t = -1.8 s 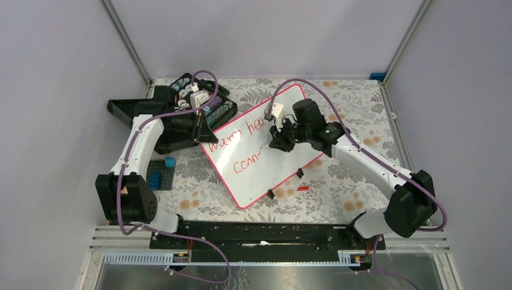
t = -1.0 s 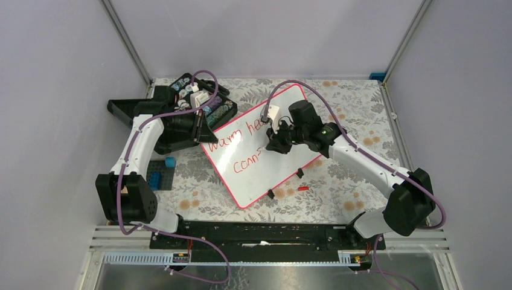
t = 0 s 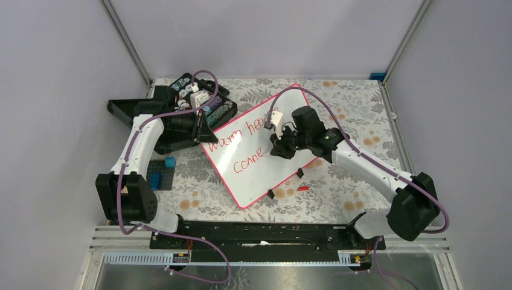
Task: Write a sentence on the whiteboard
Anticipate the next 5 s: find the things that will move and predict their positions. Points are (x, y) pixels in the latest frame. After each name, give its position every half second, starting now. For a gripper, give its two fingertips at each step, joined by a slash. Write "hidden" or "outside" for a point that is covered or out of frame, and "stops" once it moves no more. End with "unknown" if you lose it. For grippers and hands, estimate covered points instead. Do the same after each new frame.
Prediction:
white marker pen: (275, 151) (279, 147) (280, 143) (278, 144) (276, 144) (278, 147) (280, 147) (282, 145) (282, 143) stops
robot's right gripper: (272, 152)/(272, 151) (277, 147)/(278, 146) (277, 143)/(278, 142) (276, 143)/(276, 142) (273, 144)/(273, 143) (274, 148)/(275, 147) (276, 146)/(277, 145) (279, 146)/(279, 144) (279, 142)/(279, 141) stops

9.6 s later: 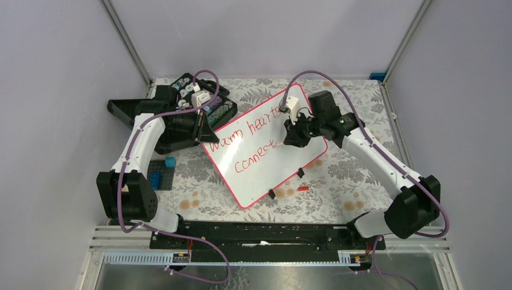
white marker pen: (288, 142) (290, 133) (321, 121) (354, 125) (361, 123) (360, 123) (358, 123) (346, 125) (319, 134) (309, 143) (307, 148)
red marker cap: (303, 189) (303, 189) (303, 189) (303, 189) (303, 189) hidden hidden hidden (277, 142) (275, 147) (275, 150)
robot's left gripper: (219, 140)/(220, 141) (207, 127)/(215, 133) (193, 93)/(208, 103) (274, 124)/(280, 140) (298, 176)/(301, 191) (303, 180)/(305, 192) (303, 190)/(303, 192) (286, 152)/(286, 153) (275, 144)/(275, 144) (273, 148)/(273, 149) (274, 151)/(274, 152)
robot's right gripper: (285, 142)/(286, 140) (285, 132)/(286, 131) (323, 117)/(324, 116) (349, 124)/(350, 124) (356, 122)/(357, 122) (355, 123)/(356, 123) (354, 122)/(355, 122) (346, 122)/(346, 122) (315, 133)/(316, 133) (302, 145)/(302, 145) (300, 147)/(300, 147)

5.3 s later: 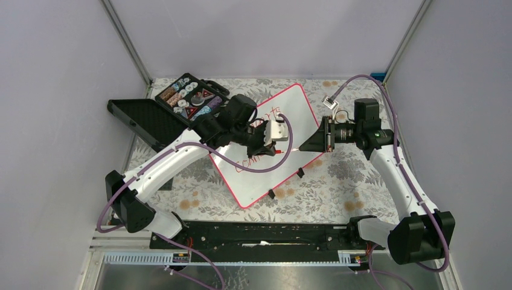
white marker pen: (306, 148) (304, 149) (302, 149) (298, 148) (293, 148) (294, 146) (293, 146) (292, 148) (290, 149) (293, 141) (296, 155)
robot's left gripper: (275, 152)/(275, 153) (277, 155)/(277, 155) (281, 154)/(281, 155) (281, 153)/(282, 153) (280, 128)/(282, 145) (269, 139)/(272, 156) (275, 153)/(275, 154) (274, 155)/(274, 157) (272, 158)/(272, 160) (275, 155)/(275, 157) (272, 148)/(272, 151)
robot's right gripper: (299, 148)/(299, 147) (298, 149)/(298, 148) (296, 149)/(296, 149) (293, 149)/(293, 149) (289, 148)/(290, 148) (289, 146)/(289, 146) (288, 146)/(288, 146) (286, 148)/(286, 148) (283, 151)/(284, 151) (285, 145)/(286, 144) (304, 135)/(308, 129)

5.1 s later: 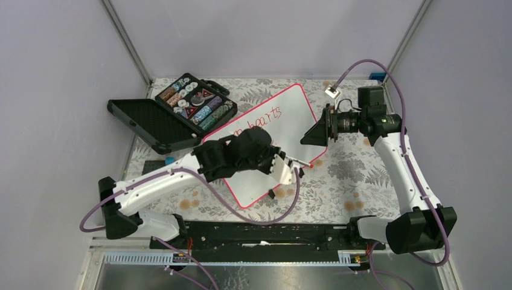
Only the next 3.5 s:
white marker pen: (296, 161) (293, 162) (300, 148) (323, 128) (350, 156) (359, 169) stops
red marker cap: hidden (277, 151) (284, 135) (312, 113) (342, 143) (352, 157) stops
robot's left gripper: (273, 149)/(273, 151) (272, 142)/(271, 144) (275, 137)/(271, 147) (255, 111)/(264, 137) (200, 95)/(221, 101) (183, 110)/(203, 110) (182, 114)/(202, 113) (152, 95)/(173, 91)
robot's right gripper: (300, 141)/(304, 135) (287, 165)/(289, 160) (287, 164)/(287, 164) (319, 133)/(319, 133) (352, 158)/(353, 158) (357, 174)/(359, 174) (350, 173)/(367, 171) (364, 103)/(385, 100)

